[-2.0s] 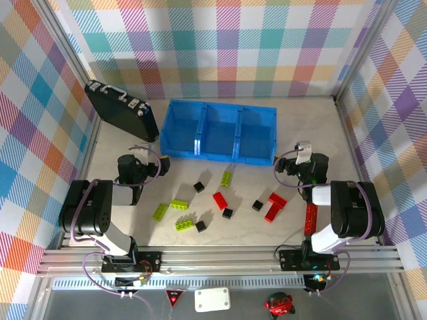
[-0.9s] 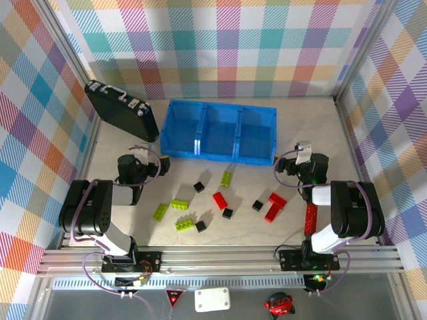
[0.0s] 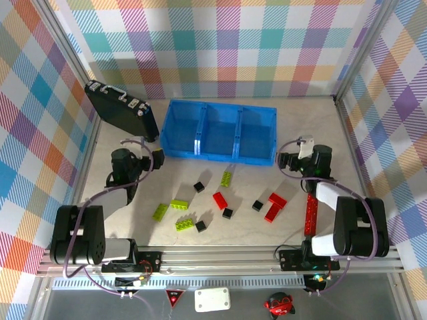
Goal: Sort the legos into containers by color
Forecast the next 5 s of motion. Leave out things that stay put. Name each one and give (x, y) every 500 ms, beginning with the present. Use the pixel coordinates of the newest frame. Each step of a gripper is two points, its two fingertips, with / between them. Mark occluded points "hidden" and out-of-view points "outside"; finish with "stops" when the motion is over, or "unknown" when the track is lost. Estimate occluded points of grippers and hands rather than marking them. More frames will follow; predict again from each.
red lego brick: (278, 200) (278, 200) (278, 200) (278, 200) (278, 200) (278, 200) (278, 201) (279, 202) (279, 199) (273, 186) (264, 168)
robot's left gripper: (137, 149)/(159, 150) (133, 148)/(155, 143) (134, 152)/(156, 147) (132, 153)/(155, 150) (127, 154)/(151, 151) stops
robot's right gripper: (279, 153)/(300, 151) (282, 149)/(299, 153) (277, 164)/(293, 170) (278, 181)/(297, 192) (271, 193)/(292, 206) (270, 195)/(289, 209) (270, 197)/(287, 209) (272, 199)/(285, 207) (273, 199)/(286, 206) (267, 180)/(281, 186) (256, 165)/(270, 169)

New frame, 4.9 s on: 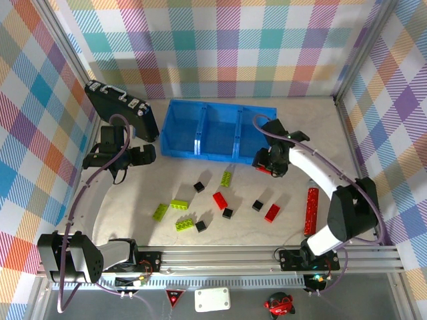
red lego brick: (264, 169) (264, 164) (271, 152) (261, 145) (256, 144) (256, 149) (257, 146) (257, 151) stops
robot's left gripper: (125, 156)/(149, 152) (124, 155)/(148, 152) (122, 154)/(147, 151) (122, 155)/(147, 151) (123, 156)/(147, 153) (123, 156)/(147, 153) (123, 156)/(148, 153) (123, 156)/(148, 153) (123, 156)/(148, 153) (126, 156)/(150, 153) (150, 167)/(171, 165)
robot's right gripper: (258, 166)/(272, 172) (258, 164)/(272, 167) (267, 153)/(281, 156) (253, 141)/(266, 145) (249, 143)/(262, 145) (249, 150)/(262, 151) (249, 147)/(264, 148) (249, 148)/(265, 149) (250, 141)/(265, 142) (253, 143)/(269, 144) (261, 164)/(277, 165)

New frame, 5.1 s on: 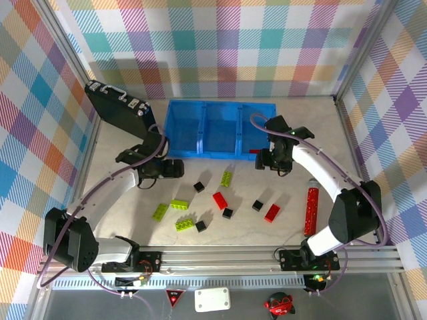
black lego brick: (199, 187) (199, 187) (199, 187) (199, 187) (199, 188) (199, 187) (195, 174) (186, 154) (183, 144) (186, 141) (186, 143)
robot's left gripper: (158, 171)/(179, 170) (171, 185)/(190, 185) (186, 182)/(204, 181) (191, 186)/(203, 184) (195, 187)/(203, 185) (194, 186)/(202, 185) (192, 169)/(200, 169) (179, 150)/(187, 151) (180, 138)/(188, 138) stops
robot's right gripper: (261, 167)/(277, 169) (262, 173)/(278, 175) (263, 174)/(279, 176) (264, 174)/(280, 175) (265, 174)/(281, 176) (265, 175)/(281, 177) (266, 176)/(282, 178) (269, 177)/(285, 179) (272, 178)/(288, 180) (274, 178)/(291, 181) (276, 178)/(293, 181)

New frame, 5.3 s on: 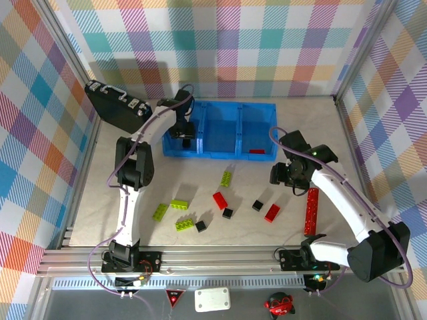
red lego brick: (272, 213) (272, 213) (272, 213) (272, 213) (272, 213) (272, 213) (273, 213) (273, 214) (271, 205) (270, 194) (268, 182)
robot's left gripper: (180, 137)/(189, 138) (174, 137)/(184, 137) (164, 147)/(175, 148) (160, 152)/(171, 155) (162, 151)/(173, 153) (162, 151)/(173, 153) (162, 151)/(173, 153) (162, 151)/(173, 154) (162, 151)/(173, 154) (162, 151)/(172, 153) (159, 150)/(170, 153)
robot's right gripper: (276, 180)/(293, 183) (275, 185)/(291, 188) (272, 190)/(287, 195) (270, 201)/(284, 207) (268, 206)/(281, 212) (269, 208)/(280, 213) (270, 209)/(278, 213) (271, 209)/(278, 212) (268, 198)/(276, 201) (266, 185)/(274, 186) (264, 175)/(272, 176)

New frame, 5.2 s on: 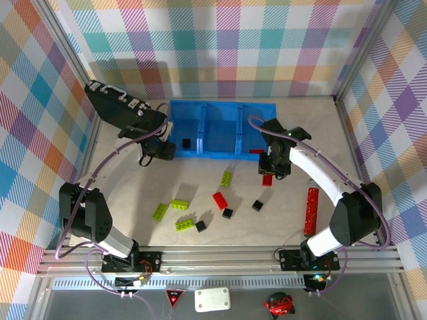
red lego brick: (268, 178) (265, 167) (260, 153) (259, 140) (257, 136) (256, 136) (256, 136) (256, 136) (256, 136) (256, 136) hidden
robot's left gripper: (159, 150)/(170, 153) (160, 150)/(170, 153) (160, 151)/(171, 153) (162, 151)/(172, 154) (163, 153)/(173, 155) (162, 153)/(173, 156) (162, 153)/(173, 156) (163, 154)/(173, 157) (167, 152)/(178, 156) (167, 155)/(178, 157) (167, 159)/(178, 160)
robot's right gripper: (264, 173)/(272, 174) (260, 161)/(268, 161) (257, 147)/(264, 147) (258, 136)/(264, 135) (254, 130)/(260, 130) (253, 132)/(259, 132) (251, 134)/(260, 134) (252, 125)/(262, 126) (253, 134)/(264, 135) (251, 143)/(261, 144) (251, 150)/(262, 151)

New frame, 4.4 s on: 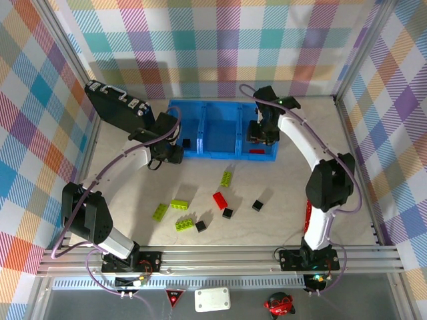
robot's left gripper: (167, 154)/(178, 157) (167, 158)/(178, 159) (167, 164)/(178, 165) (165, 173)/(175, 174) (163, 187)/(174, 186) (168, 197)/(187, 197) (169, 202)/(189, 202) (173, 205)/(189, 206) (173, 202)/(188, 204) (181, 187)/(197, 188) (198, 163)/(213, 164)
robot's right gripper: (251, 140)/(262, 141) (252, 147)/(263, 148) (249, 160)/(260, 160) (246, 177)/(256, 177) (247, 185)/(257, 185) (245, 184)/(256, 185) (245, 185)/(255, 185) (245, 185)/(255, 185) (245, 186)/(255, 186) (246, 189)/(257, 189) (251, 192)/(262, 192)

